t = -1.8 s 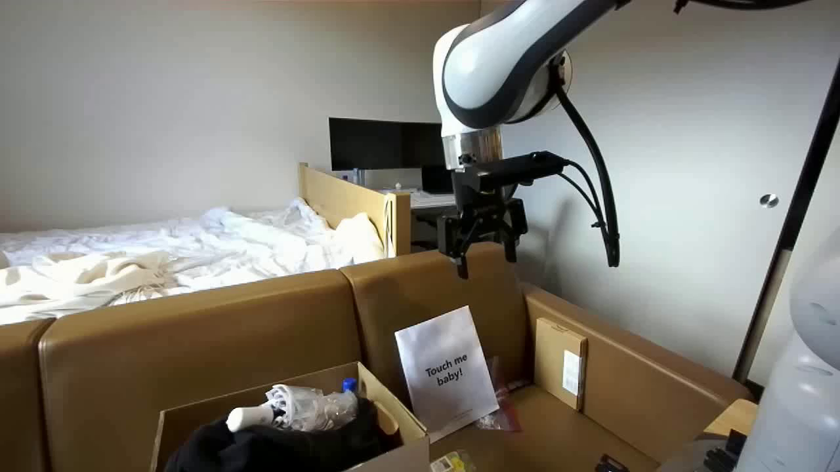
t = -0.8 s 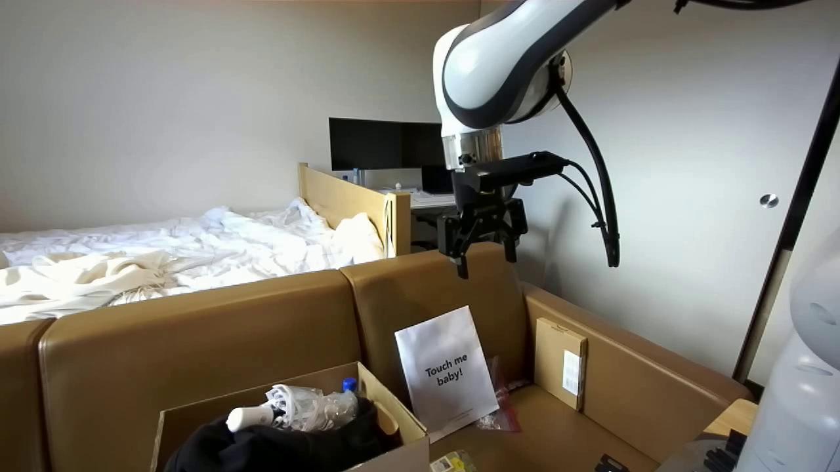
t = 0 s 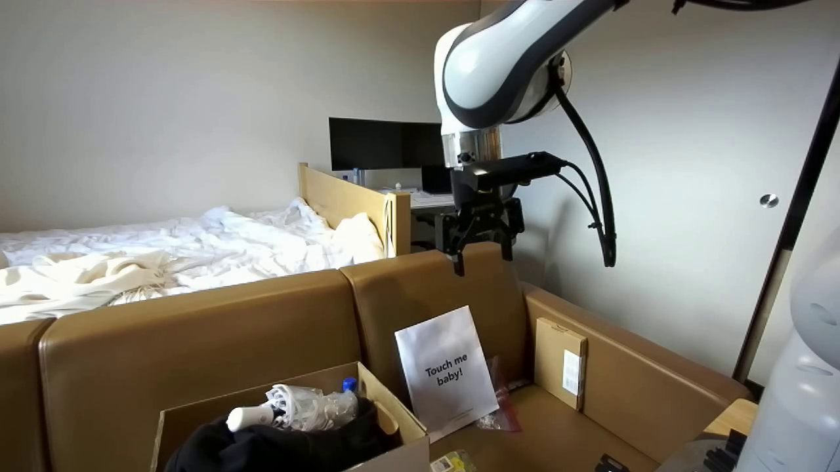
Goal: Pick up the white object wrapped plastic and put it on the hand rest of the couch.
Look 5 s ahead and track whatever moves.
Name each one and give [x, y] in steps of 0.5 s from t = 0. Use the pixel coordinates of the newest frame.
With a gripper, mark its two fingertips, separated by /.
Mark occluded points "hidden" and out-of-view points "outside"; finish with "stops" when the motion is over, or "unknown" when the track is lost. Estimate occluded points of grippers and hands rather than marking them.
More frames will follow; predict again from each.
white folded umbrella in plastic wrap: [295, 410] [295, 410] [295, 410] [295, 410] [295, 410] [288, 416] [281, 421] [291, 396] [309, 360] [390, 291] [458, 279]
gripper: [507, 261]/[463, 275] [488, 276]/[440, 284] [413, 301]/[365, 293] [325, 366]/[280, 355] [322, 403]/[285, 390] [315, 432]/[284, 412] [303, 437]/[282, 422] [291, 431]/[275, 420] [322, 357]/[307, 352] [400, 281]/[387, 278] [473, 270]/[459, 269]

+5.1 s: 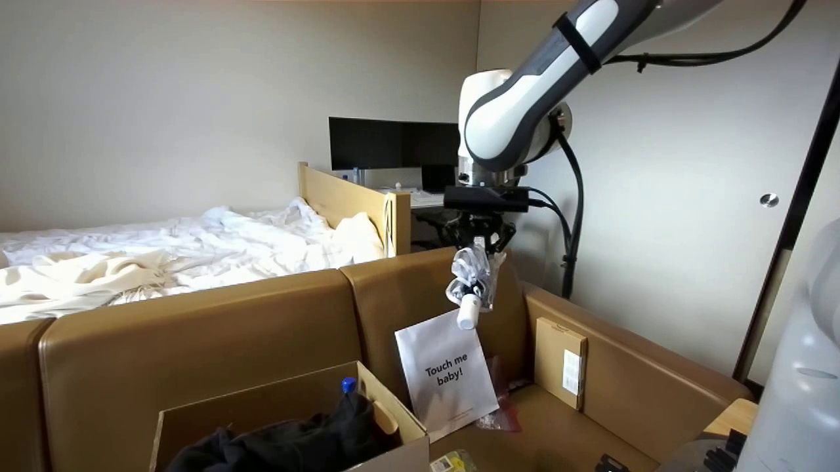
white folded umbrella in plastic wrap: [475, 279] [498, 264] [523, 248] [571, 236] [611, 236] [614, 244] [613, 251] [607, 256] [581, 254] [554, 245] [546, 262]
gripper: [484, 270]/[472, 269] [514, 244]/[505, 243] [528, 237]/[521, 237] [578, 232]/[573, 232] [613, 227]/[610, 228] [614, 233]/[611, 234] [618, 255]/[615, 256] [609, 252]/[606, 253] [588, 251]/[585, 252] [555, 239]/[553, 240] [552, 255]/[550, 256]

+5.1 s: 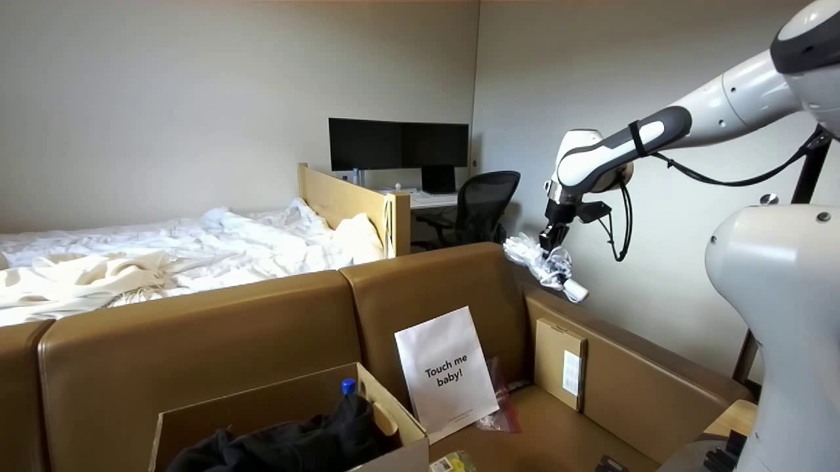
white folded umbrella in plastic wrap: [545, 265] [532, 273] [566, 275] [588, 283] [571, 288] [573, 295] [577, 299] [581, 303] stops
gripper: [548, 259]/[546, 260] [535, 270]/[533, 272] [567, 269]/[565, 272] [589, 276]/[587, 278] [571, 284]/[569, 286] [576, 288]/[573, 290] [578, 291]/[576, 293] [581, 295]/[579, 297] [583, 294]/[581, 296] [586, 289]/[579, 296] [583, 275]/[570, 289]

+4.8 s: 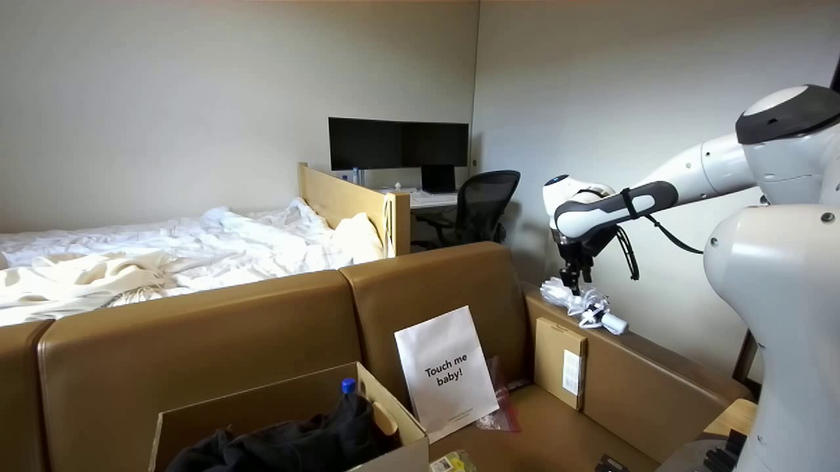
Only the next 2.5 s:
gripper: [587, 282]/[577, 294] [569, 264]/[555, 279] [544, 268]/[531, 283] [503, 267]/[492, 281] [486, 251]/[477, 265] [453, 210]/[441, 225]

